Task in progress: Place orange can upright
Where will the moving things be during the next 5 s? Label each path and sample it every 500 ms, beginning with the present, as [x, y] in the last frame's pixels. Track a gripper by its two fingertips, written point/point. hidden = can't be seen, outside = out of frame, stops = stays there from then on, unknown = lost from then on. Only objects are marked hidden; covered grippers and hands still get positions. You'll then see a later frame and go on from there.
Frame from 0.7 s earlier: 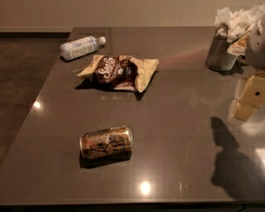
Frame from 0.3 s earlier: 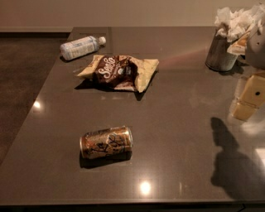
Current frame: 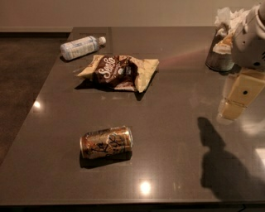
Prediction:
orange soda can: [106, 143] [106, 143] [106, 143] [106, 143] [106, 143] [106, 143] [108, 140] [110, 136] [113, 132] [119, 115] [123, 102]
robot gripper: [223, 122]/[214, 50] [191, 131]/[177, 55] [158, 142]/[143, 65] [131, 154]/[118, 77] [118, 165]/[109, 92] [105, 176]/[99, 106] [102, 172]/[98, 115] [104, 160]/[102, 120] [106, 147]/[106, 125] [109, 128]/[111, 108] [112, 112]/[116, 94]

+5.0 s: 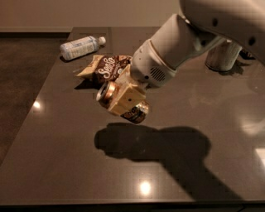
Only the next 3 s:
orange soda can: [123, 102] [126, 101] [129, 99] [132, 99] [134, 102] [135, 105] [135, 106]
robot gripper: [112, 112]/[116, 94] [115, 108]/[119, 91] [118, 104]/[122, 88] [122, 103]/[125, 87] [124, 106]/[127, 90] [125, 109]/[128, 92] [126, 111]/[129, 94]

